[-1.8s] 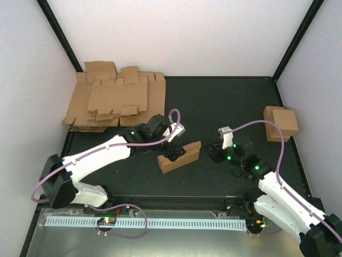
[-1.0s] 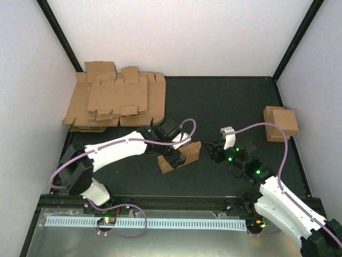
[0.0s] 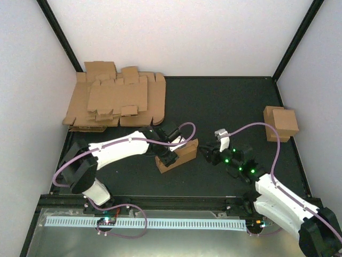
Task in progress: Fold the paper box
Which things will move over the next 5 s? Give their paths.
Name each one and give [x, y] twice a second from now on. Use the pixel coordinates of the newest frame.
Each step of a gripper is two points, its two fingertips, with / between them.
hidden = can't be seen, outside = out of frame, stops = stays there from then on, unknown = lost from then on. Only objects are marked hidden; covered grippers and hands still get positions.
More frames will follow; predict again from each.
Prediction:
robot's right gripper: [199, 147]/[207, 143] [198, 146]/[205, 142] [197, 148]/[204, 144] [196, 146]/[202, 143] [193, 143]/[196, 142] [191, 141]/[192, 141] [191, 142]/[192, 142] [192, 144]/[192, 144] [192, 146]/[192, 146] [192, 147]/[193, 147] [196, 152]/[201, 151]

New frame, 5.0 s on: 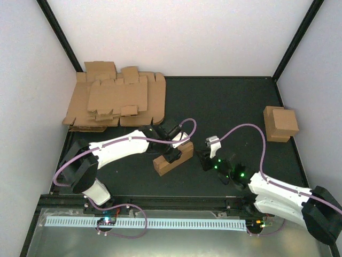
robot's right gripper: [197, 152]/[201, 150] [198, 144]/[203, 142] [197, 142]/[201, 140] [192, 142]/[196, 141] [190, 139]/[192, 138] [190, 140]/[191, 139] [191, 141]/[191, 141] [191, 142]/[191, 142] [191, 143]/[191, 143] [191, 144]/[191, 144] [192, 146]/[192, 146]

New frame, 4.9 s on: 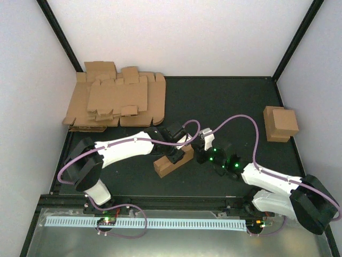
robot's left gripper: [175, 151]/[181, 158] [174, 150]/[184, 159] [175, 150]/[183, 159] [174, 149]/[185, 160] [168, 142]/[181, 153] [152, 155]/[152, 155] [157, 158]/[157, 158] [161, 165]/[161, 165] [161, 162]/[161, 162] [159, 165]/[160, 165] [158, 147]/[168, 152]

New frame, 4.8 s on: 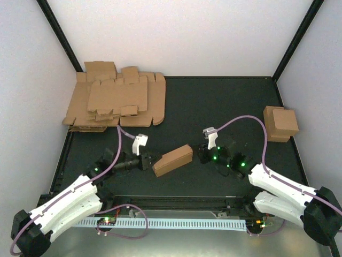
robot's left gripper: [159, 156]/[162, 156] [167, 147]/[181, 158] [168, 149]/[182, 163] [170, 150]/[181, 161] [172, 151]/[181, 161] [173, 153]/[181, 162] [173, 153]/[181, 161] [174, 154]/[182, 162] stops
robot's right gripper: [193, 147]/[195, 146] [190, 145]/[194, 144] [188, 149]/[192, 148] [190, 150]/[192, 149] [189, 150]/[190, 150] [188, 150]/[189, 150] [188, 151]/[189, 151] [189, 149]/[194, 148] [190, 147]/[194, 147] [190, 151]/[191, 151] [191, 151]/[191, 151]

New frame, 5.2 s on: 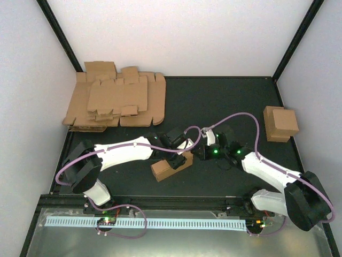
robot's left gripper: [176, 155]/[183, 163] [176, 155]/[183, 163] [175, 155]/[184, 163] [175, 148]/[189, 161] [160, 148]/[168, 152] [158, 163]/[159, 163] [160, 166]/[160, 166] [162, 163]/[162, 163] [161, 168]/[161, 168] [161, 165]/[161, 165] [161, 159]/[161, 159]
robot's right gripper: [191, 151]/[191, 151] [190, 151]/[190, 151] [190, 152]/[190, 152] [191, 154]/[194, 153] [188, 145]/[189, 145] [180, 155]/[180, 155] [179, 153]/[179, 153] stops

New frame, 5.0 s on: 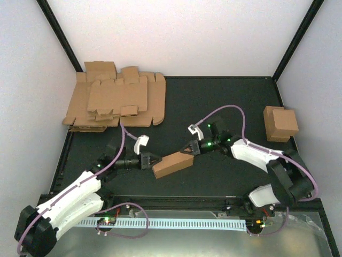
brown cardboard box: [173, 163] [173, 163] [173, 163] [173, 163] [173, 163] [173, 163] [176, 159] [181, 153] [186, 146] [189, 144] [208, 132]
robot's left gripper: [161, 159]/[161, 159] [157, 153]/[171, 160] [160, 151]/[175, 165] [162, 154]/[176, 169] [161, 158]/[174, 173] [164, 160]/[172, 169] [166, 152]/[173, 161] [168, 145]/[174, 155] [176, 143]/[181, 153] [176, 141]/[183, 154] [170, 139]/[184, 159]
robot's right gripper: [181, 151]/[181, 151] [185, 143]/[191, 141] [194, 139]/[210, 137] [198, 137]/[215, 136] [199, 138]/[216, 138] [198, 139]/[215, 139] [196, 140]/[211, 143] [199, 134]/[209, 147] [200, 133]/[207, 150] [202, 138]/[205, 147] [219, 127]/[222, 136]

